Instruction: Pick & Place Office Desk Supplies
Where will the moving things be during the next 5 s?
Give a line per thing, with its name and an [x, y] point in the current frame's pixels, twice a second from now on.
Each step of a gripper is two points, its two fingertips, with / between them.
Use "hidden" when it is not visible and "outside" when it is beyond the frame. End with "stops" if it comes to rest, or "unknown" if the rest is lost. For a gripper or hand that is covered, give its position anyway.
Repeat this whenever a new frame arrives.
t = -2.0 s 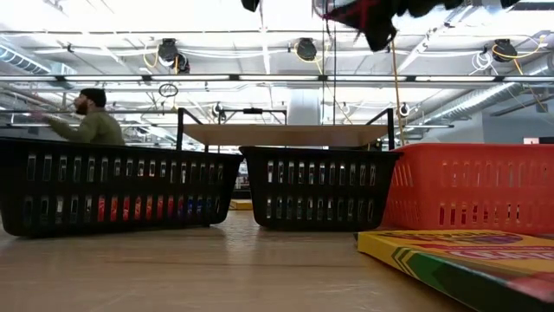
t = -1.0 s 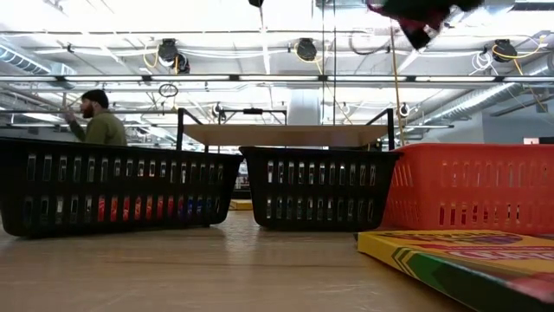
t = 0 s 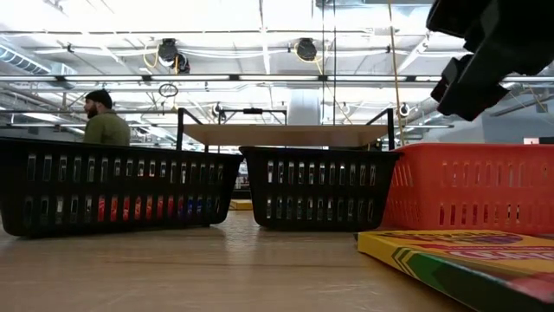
robot's left gripper: outside [291, 2]/outside [159, 20]/[159, 20] [69, 131]/[69, 131] [42, 161]/[42, 161] [57, 143]/[57, 143] [4, 159]/[4, 159] outside outside outside outside
robot's right gripper: [454, 99]/[438, 119] [438, 46]/[407, 91] [416, 22]/[386, 60] outside/[369, 15] outside/[366, 2] stops

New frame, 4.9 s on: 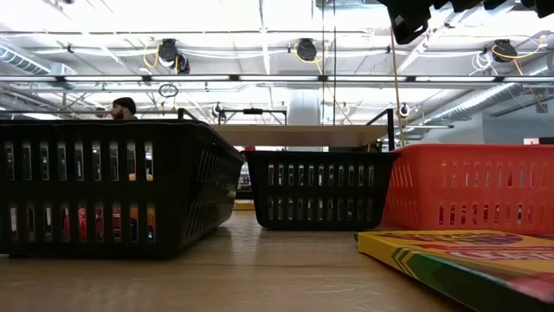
black basket with colorful supplies: [109, 188] [109, 188] [109, 188] [129, 188] [150, 189] [166, 189] stops
robot's left gripper: outside outside [41, 152]/[41, 152] [70, 190]/[70, 190] [127, 198]/[127, 198] [146, 189]/[146, 189] [235, 24]/[235, 24] [243, 85]/[244, 83] [227, 106]/[235, 93] [228, 120]/[242, 103] [238, 131]/[249, 119]
robot's right gripper: outside/[366, 0] outside/[366, 0] outside/[366, 0] outside/[366, 0] outside/[366, 0] outside/[366, 1] outside [365, 41]/[359, 51] [346, 72]/[345, 80] [348, 123]/[346, 131] [326, 147]/[323, 153]

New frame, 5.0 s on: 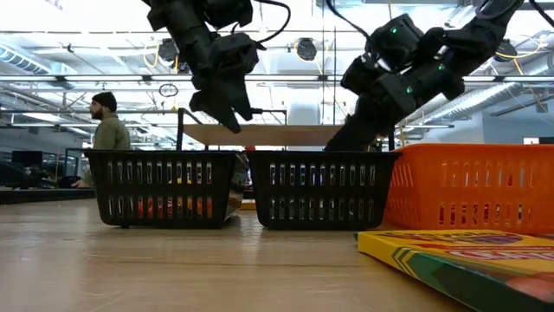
robot's left gripper: [238, 131]/[249, 119] [209, 143]/[218, 137] [199, 144]/[207, 139] [199, 143]/[208, 137] [200, 143]/[209, 138] [195, 146]/[204, 141] [192, 193]/[200, 194] [203, 205]/[212, 208] [232, 196]/[244, 198] [224, 200]/[235, 202] [220, 202]/[231, 203]
robot's right gripper: [326, 147]/[323, 153] [316, 159]/[316, 159] [321, 170]/[321, 170] [307, 192]/[307, 192] [309, 211]/[309, 211] [304, 205]/[304, 205] [303, 204]/[303, 204] [300, 200]/[300, 200] [300, 199]/[300, 199] [300, 198]/[300, 198] [316, 203]/[316, 203]

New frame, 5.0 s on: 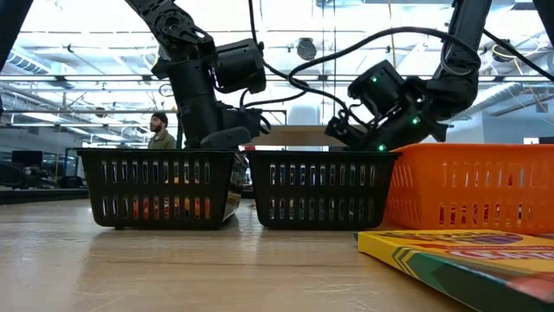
robot's left gripper: [220, 202]/[231, 203] [217, 202]/[227, 205] [217, 202]/[227, 205] [216, 203]/[227, 205] [213, 204]/[223, 206] [208, 199]/[218, 205] [227, 195]/[239, 199] [225, 201]/[243, 197] [237, 199]/[267, 182] [235, 200]/[266, 182] [233, 212]/[266, 196]
robot's right gripper: [316, 203]/[316, 203] [322, 201]/[322, 201] [313, 185]/[313, 185] [328, 202]/[328, 202] [327, 212]/[327, 212] [319, 212]/[319, 212] [315, 209]/[315, 209] [314, 208]/[314, 208] [314, 208]/[314, 208] [313, 207]/[313, 207] [310, 203]/[310, 203]

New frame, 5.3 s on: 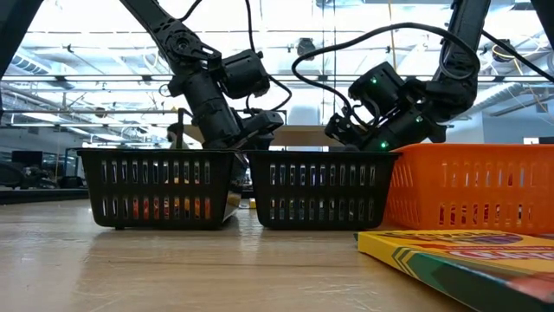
yellow Crayola crayon box: [286, 203] [282, 203] [279, 204] [282, 204] [283, 204] hidden [276, 132] [296, 88] [302, 49] [303, 35] [309, 31]
robot's left gripper: [233, 214]/[266, 198] [233, 215]/[266, 198] [238, 213]/[270, 196] [250, 209]/[279, 189] [254, 206]/[258, 203] [255, 190]/[255, 190] [270, 124]/[270, 124] [283, 52]/[283, 52] [279, 14]/[279, 14] outside outside
robot's right gripper: [311, 204]/[311, 204] [316, 210]/[316, 210] [313, 208]/[313, 208] [313, 208]/[313, 208] [313, 208]/[313, 208] [312, 207]/[312, 207] [309, 188]/[309, 189] [327, 146]/[327, 147] [364, 108]/[364, 109] [381, 92]/[380, 93] [381, 92]/[381, 93]

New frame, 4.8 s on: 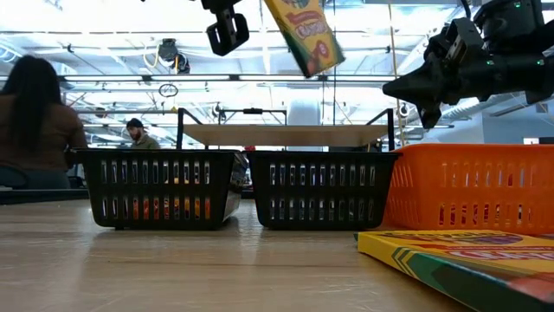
yellow Crayola crayon box: [304, 29] [318, 34] [328, 65] [330, 105] [332, 146] [333, 162] stops
robot's left gripper: outside outside [294, 10]/[294, 9] [271, 57]/[270, 42] [289, 82]/[291, 51] [320, 44]/[320, 8] outside outside [302, 4]/outside [320, 44]/outside [339, 10]/outside
robot's right gripper: [381, 92]/[381, 93] [381, 92]/[381, 93] [382, 88]/[381, 89] [381, 87]/[381, 87] [381, 87]/[381, 87] [390, 78]/[389, 79] [441, 89]/[440, 91] [508, 135]/[506, 136] outside outside outside

